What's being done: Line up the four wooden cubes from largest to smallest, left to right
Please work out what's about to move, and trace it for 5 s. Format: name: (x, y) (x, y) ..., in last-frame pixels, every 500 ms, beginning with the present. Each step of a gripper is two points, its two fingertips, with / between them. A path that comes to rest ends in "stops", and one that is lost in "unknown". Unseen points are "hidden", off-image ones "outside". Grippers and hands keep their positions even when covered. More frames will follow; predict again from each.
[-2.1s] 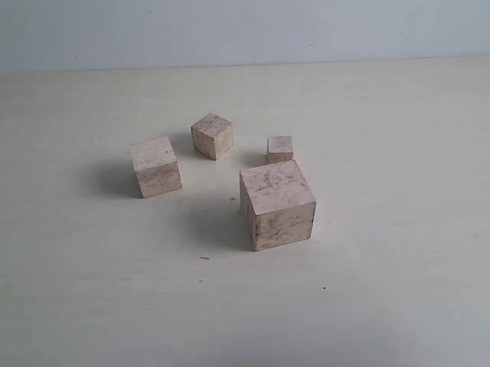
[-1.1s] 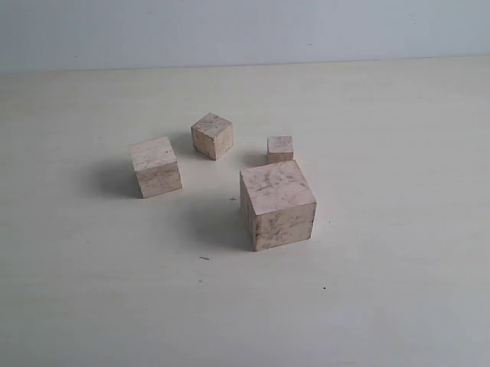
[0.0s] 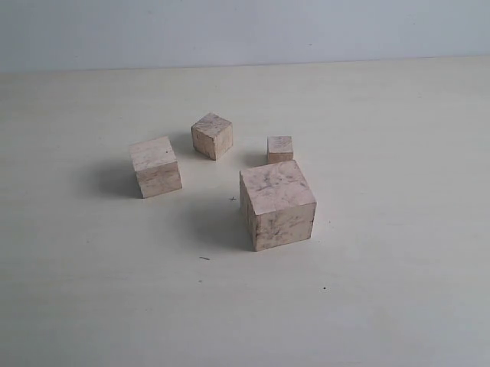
largest wooden cube: (277, 205) (277, 205) (277, 205) (277, 205) (277, 205) (277, 205) (277, 205) (259, 198) (167, 154) (79, 153) (100, 169)
second-largest wooden cube: (155, 167) (155, 167) (155, 167) (155, 167) (155, 167) (155, 167) (155, 167) (155, 167) (155, 167) (155, 167) (165, 163)
robot's right gripper: outside (353, 121)/(354, 121) (311, 195)/(312, 195) (286, 153)/(287, 153) (269, 162)/(281, 158) (229, 174)/(306, 152) (236, 201)/(306, 178) (242, 213)/(297, 197) (153, 104)/(199, 69) (63, 174)/(89, 132) (87, 188)/(105, 146)

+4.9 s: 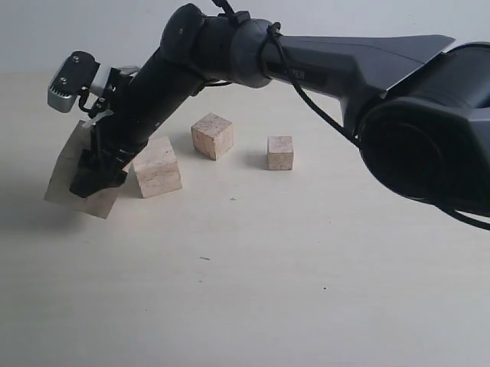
largest wooden cube: (88, 170) (150, 164) (142, 182) (142, 178) stops
second-largest wooden cube: (155, 167) (202, 151) stops
robot's right gripper: (74, 189)/(94, 147) (135, 184)/(153, 146) (133, 204)/(141, 159) (134, 203)/(143, 159) (132, 194)/(141, 149) (131, 196)/(141, 152) (125, 201)/(139, 148) (131, 188)/(141, 132) (136, 187)/(145, 132) (134, 181)/(143, 125) (125, 168)/(137, 110)

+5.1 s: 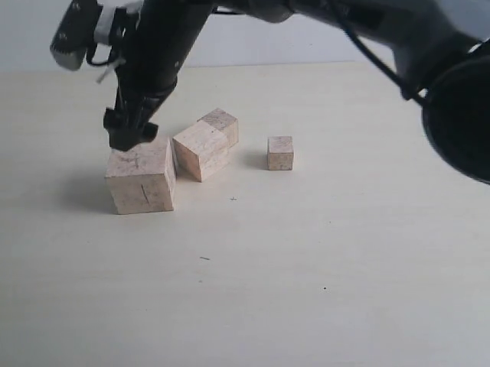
second-largest wooden cube: (202, 151) (202, 151) (202, 151) (202, 151) (202, 151) (210, 149) (218, 152) (209, 164) (200, 175) (194, 181) (192, 180)
robot's right gripper: (118, 147)/(137, 89) (195, 80)/(243, 50) (192, 143)/(232, 114) (190, 156)/(231, 129) (188, 169)/(229, 144) (193, 170)/(225, 152) (232, 143)/(258, 118) (229, 171)/(231, 141) (224, 191)/(219, 161) (216, 199)/(211, 168) (210, 197)/(206, 166)

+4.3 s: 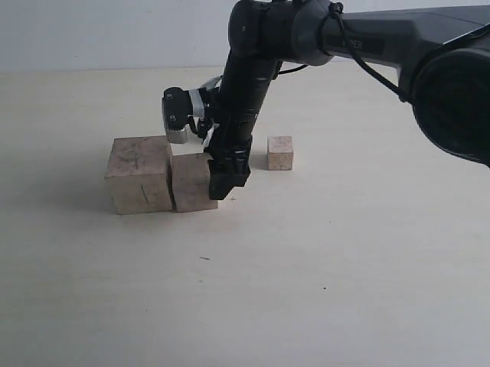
robot's right gripper: (216, 199)/(211, 168) (213, 197)/(209, 166) (210, 197)/(206, 166) (206, 195)/(207, 156) (219, 124)/(233, 85) (230, 175)/(246, 142) (217, 181)/(236, 150) (226, 132)/(243, 107) (223, 104)/(246, 96) (202, 100)/(251, 102) (205, 107)/(252, 111)

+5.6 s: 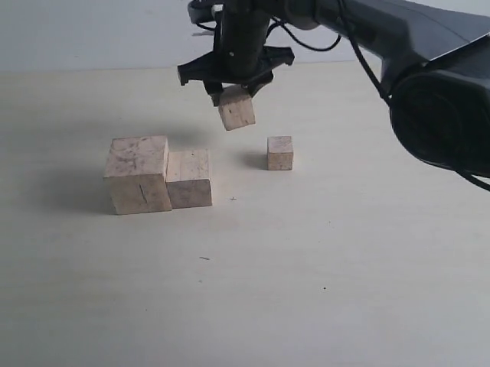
second-smallest wooden cube: (237, 108) (248, 133) (255, 158) (247, 178) (239, 181) (230, 179) stops
robot's right gripper: (216, 101)/(249, 95) (239, 89)/(254, 67) (246, 160)/(249, 137) (242, 185)/(240, 161) (236, 190)/(233, 166) (227, 187)/(225, 163) (227, 189)/(224, 165) (226, 189)/(223, 165) (225, 191)/(223, 162) (269, 154)/(290, 130) (262, 183)/(289, 170)

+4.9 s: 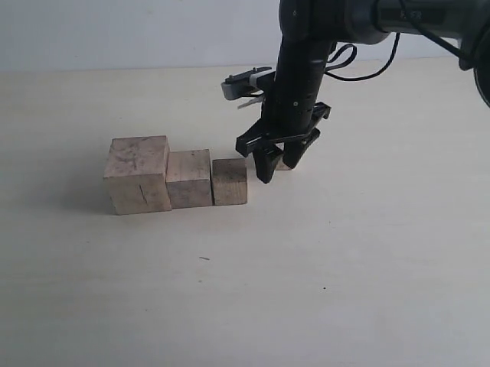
smallest wooden cube: (280, 153) (280, 153) (280, 153) (280, 153) (284, 153) (288, 154) (293, 124) (276, 142) (263, 171) (261, 178) (259, 184)
robot's right gripper: (262, 179)/(288, 166) (252, 195)/(279, 184) (248, 195)/(276, 186) (275, 129)/(310, 121) (256, 147)/(303, 142) (271, 154)/(298, 151) (281, 127)/(301, 113) (276, 151)/(276, 130) (264, 180)/(260, 160) (262, 191)/(259, 171) (260, 194)/(260, 169)

